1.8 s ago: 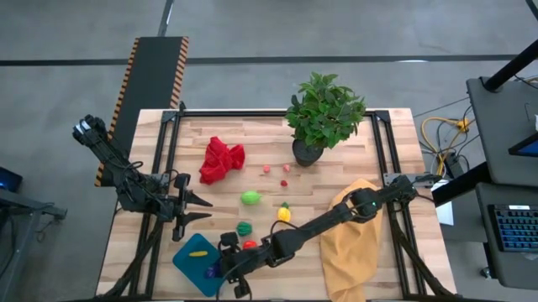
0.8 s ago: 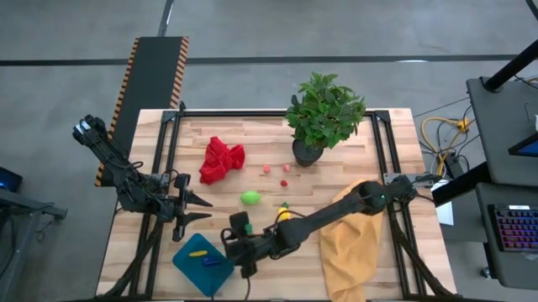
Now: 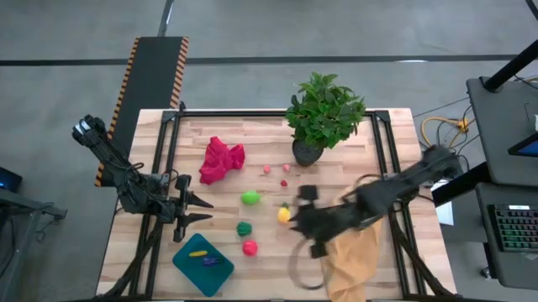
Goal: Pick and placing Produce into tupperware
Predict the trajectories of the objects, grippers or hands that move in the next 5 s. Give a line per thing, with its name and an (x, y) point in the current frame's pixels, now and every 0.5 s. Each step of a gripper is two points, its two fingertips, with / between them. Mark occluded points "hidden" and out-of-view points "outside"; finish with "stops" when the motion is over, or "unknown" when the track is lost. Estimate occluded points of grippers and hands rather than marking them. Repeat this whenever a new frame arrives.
small red toy strawberry: (284, 183) (284, 183) (284, 183) (284, 183) (284, 183) (284, 183) (284, 183) (284, 183) (281, 185) (277, 191) (267, 206)
robot's right gripper: (291, 226)/(290, 221) (319, 203)/(319, 199) (311, 197)/(313, 188) (298, 191)/(304, 178) (284, 194)/(289, 184) (281, 190)/(285, 180) (280, 189)/(284, 179) (281, 187)/(283, 181) (281, 187)/(283, 183) (274, 193)/(275, 189) (264, 209)/(265, 205)

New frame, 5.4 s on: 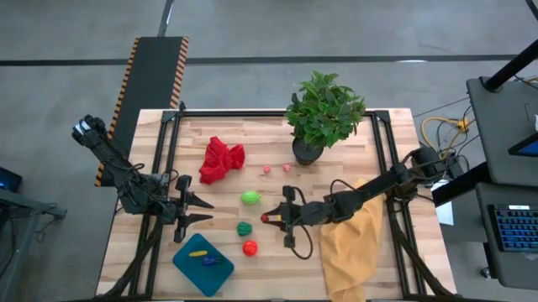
small red toy strawberry: (264, 218) (253, 231) (241, 235) (229, 240) (243, 243) (249, 243) (237, 241) (233, 246) (227, 255) (221, 264) (221, 268)
robot's right gripper: (263, 220)/(263, 216) (251, 234)/(251, 229) (236, 242)/(236, 237) (225, 243)/(225, 239) (244, 243)/(243, 239) (251, 243)/(251, 238) (234, 242)/(234, 237) (235, 248)/(234, 243) (226, 259)/(225, 254) (219, 268)/(218, 263) (224, 270)/(223, 266)

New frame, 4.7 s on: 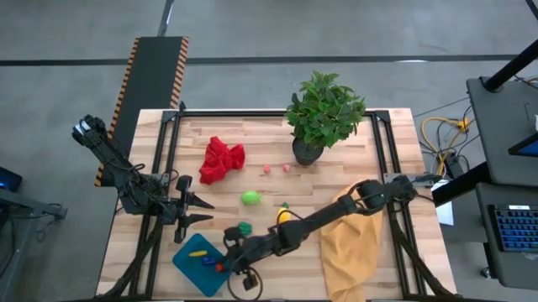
robot's right gripper: (219, 270)/(218, 265) (226, 270)/(224, 266) (225, 271)/(224, 267) (224, 272)/(223, 267) (224, 272)/(222, 263) (222, 266)/(218, 260) (243, 255)/(240, 251) (265, 232)/(263, 229) (284, 203)/(283, 199) (275, 179)/(276, 176) (271, 170)/(273, 167)

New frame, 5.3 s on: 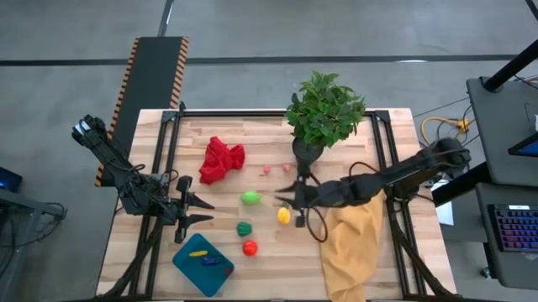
robot's right gripper: (275, 197)/(275, 193) (307, 219)/(305, 215) (293, 210)/(290, 200) (296, 201)/(289, 184) (304, 208)/(297, 196) (297, 223)/(290, 211) (292, 226)/(284, 215) (291, 223)/(279, 210) stops

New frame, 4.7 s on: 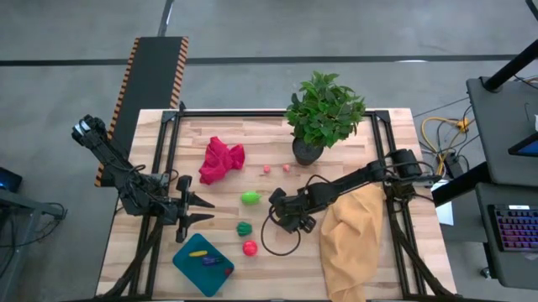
yellow toy pineapple: hidden hidden hidden hidden (260, 217) (245, 237) (229, 255) (214, 270) (219, 273) (220, 272) (215, 277)
robot's right gripper: (289, 221)/(277, 211) (287, 218)/(278, 210) (282, 210)/(274, 203) (274, 215)/(268, 205) (259, 227)/(253, 216) (243, 247)/(237, 235) (226, 266)/(221, 253) (212, 281)/(206, 268) (215, 283)/(210, 271) (217, 282)/(212, 270) (216, 279)/(209, 261)

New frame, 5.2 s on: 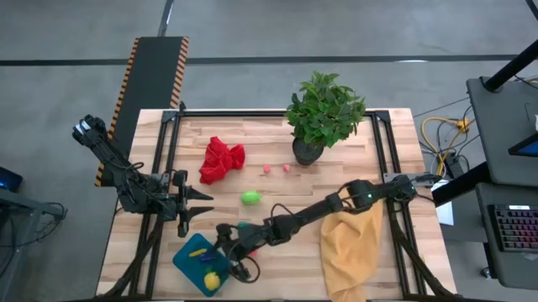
robot's right gripper: (213, 274)/(206, 255) (249, 253)/(241, 239) (281, 226)/(276, 215) (313, 210)/(310, 201) (335, 186)/(333, 178) (339, 182)/(338, 173) (316, 168)/(320, 159) (308, 187)/(313, 170) (298, 190)/(305, 178) (281, 185)/(290, 174) (277, 173)/(287, 165)

